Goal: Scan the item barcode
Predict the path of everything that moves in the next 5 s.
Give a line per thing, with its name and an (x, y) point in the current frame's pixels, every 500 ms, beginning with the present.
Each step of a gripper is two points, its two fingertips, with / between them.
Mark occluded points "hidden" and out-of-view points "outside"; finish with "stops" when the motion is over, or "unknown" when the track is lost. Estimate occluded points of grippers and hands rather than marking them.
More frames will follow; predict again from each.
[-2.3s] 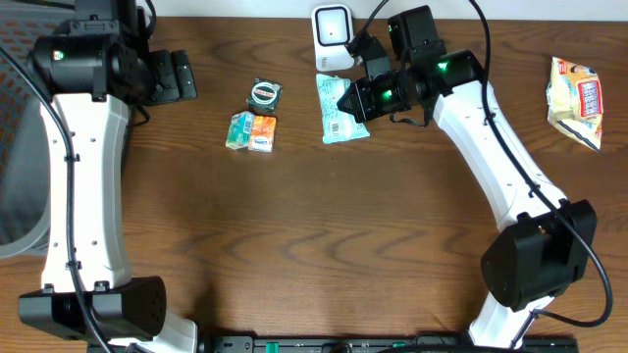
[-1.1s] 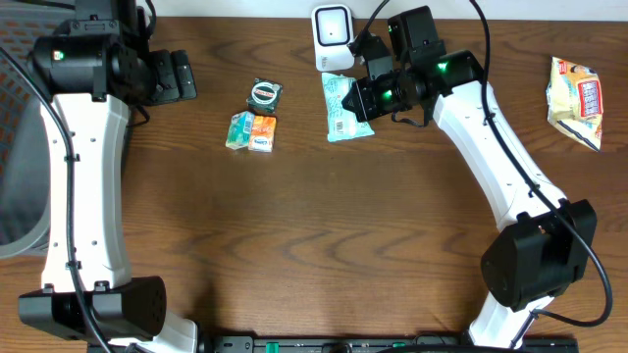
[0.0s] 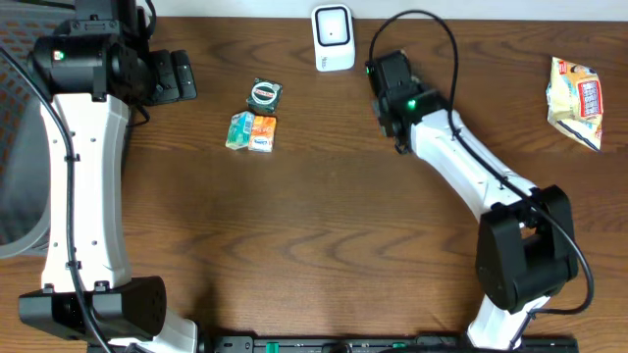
light teal wipes packet: (400, 108) (428, 117) (390, 141) (390, 143) (390, 143) (388, 144) hidden hidden hidden hidden hidden
right gripper: (387, 108)/(391, 114) (412, 112)/(416, 120) (369, 138)/(373, 148) (339, 107)/(352, 130) (368, 123)/(379, 144) (372, 125)/(379, 137) (357, 89)/(361, 98) (341, 52)/(344, 60) (350, 29)/(352, 37) (395, 29)/(397, 37) (440, 29)/(442, 37)

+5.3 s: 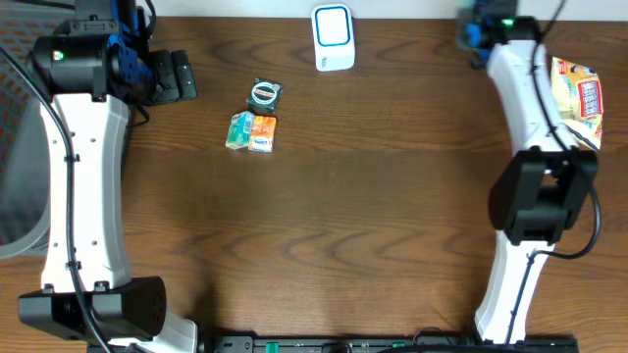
light teal wipes packet: (475, 29) (545, 110) (536, 107) stops
orange tissue pack: (262, 133) (262, 133) (262, 133) (262, 133) (262, 133) (262, 133) (273, 132) (287, 131) (301, 129) hidden hidden
teal tissue pack: (239, 129) (239, 129) (239, 129) (239, 129) (239, 129) (239, 129) (243, 131) (248, 134) (252, 136) stops
right gripper: (467, 29)/(469, 37) (534, 88)/(542, 96) (488, 61)/(489, 86) (364, 48)/(369, 79) (288, 81)/(297, 109) (257, 110)/(264, 129) (269, 116)/(275, 131) (284, 117)/(290, 131) (299, 119)/(305, 130) (289, 121)/(299, 135) (280, 124)/(292, 139)

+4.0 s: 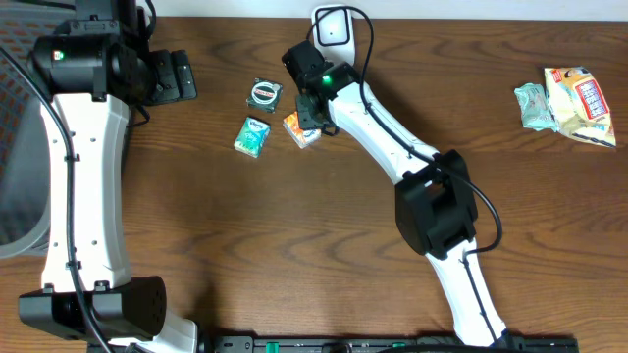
orange tissue pack: (301, 129) hidden hidden hidden hidden hidden (343, 128) (371, 137) (383, 136) stops
right gripper: (299, 119)/(305, 130) (289, 121)/(299, 135) (280, 124)/(292, 139) (278, 129)/(291, 143) (295, 125)/(305, 136) (313, 122)/(319, 130) (336, 124)/(341, 130) (370, 126)/(392, 139) (390, 123)/(421, 135) (390, 103)/(432, 112) (394, 97)/(436, 105)

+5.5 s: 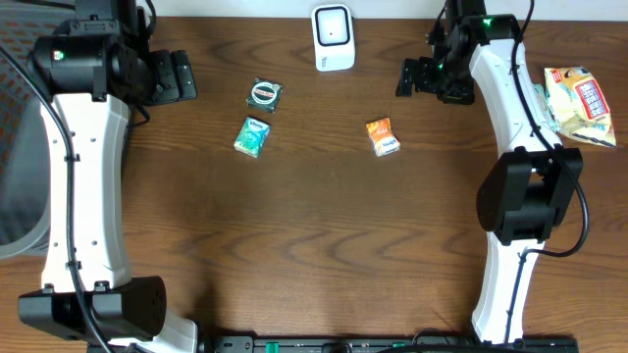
right gripper: (397, 94)/(439, 101) (399, 94)/(440, 99) (401, 92)/(441, 97) (402, 91)/(442, 96) (403, 91)/(443, 95) (403, 90)/(444, 95) (404, 90)/(443, 95) (406, 93)/(437, 97) (390, 116)/(411, 120) (375, 126)/(395, 132) (374, 137)/(394, 142)

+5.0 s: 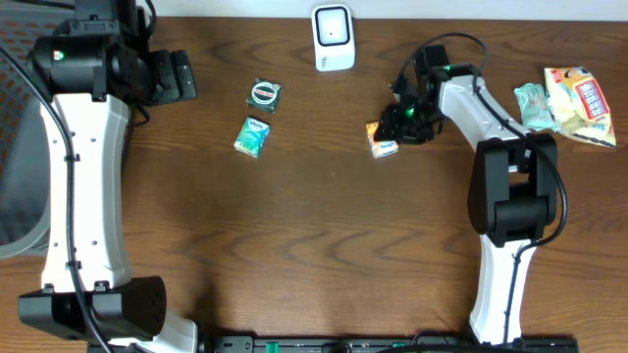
orange tissue pack: (382, 138) (378, 139) (379, 129) (373, 118) (369, 114) (367, 109) (365, 105) (362, 106) (360, 107) (357, 108) (354, 120)
right gripper: (374, 137)/(394, 142) (378, 140)/(387, 144) (378, 129)/(382, 133) (373, 119)/(377, 123) (367, 115)/(371, 119) (364, 110)/(368, 113) (362, 106)/(365, 109) (359, 107)/(362, 110) (358, 108)/(361, 111) (356, 110)/(359, 113) (353, 122)/(358, 125)

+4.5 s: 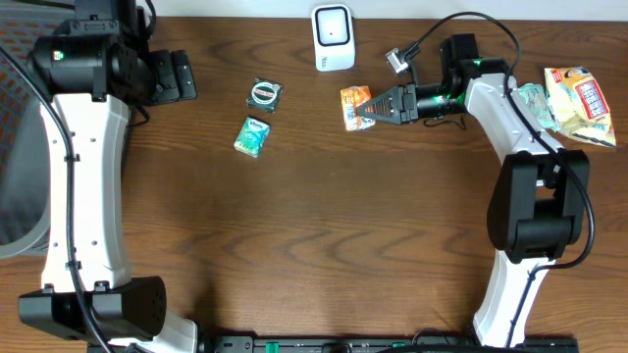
orange tissue pack: (357, 108) (354, 120) (353, 130) (354, 119) (358, 106) (360, 102) (360, 102) (360, 102) (358, 107) (356, 113) (353, 119)
right gripper: (356, 110)/(359, 113) (353, 122)/(358, 125) (352, 131)/(357, 135) (353, 121)/(358, 124) (356, 108)/(360, 111) (358, 103)/(361, 106) (358, 103)/(361, 106) (358, 103)/(361, 106) (356, 108)/(360, 111) (354, 114)/(358, 117) (352, 120)/(356, 124)

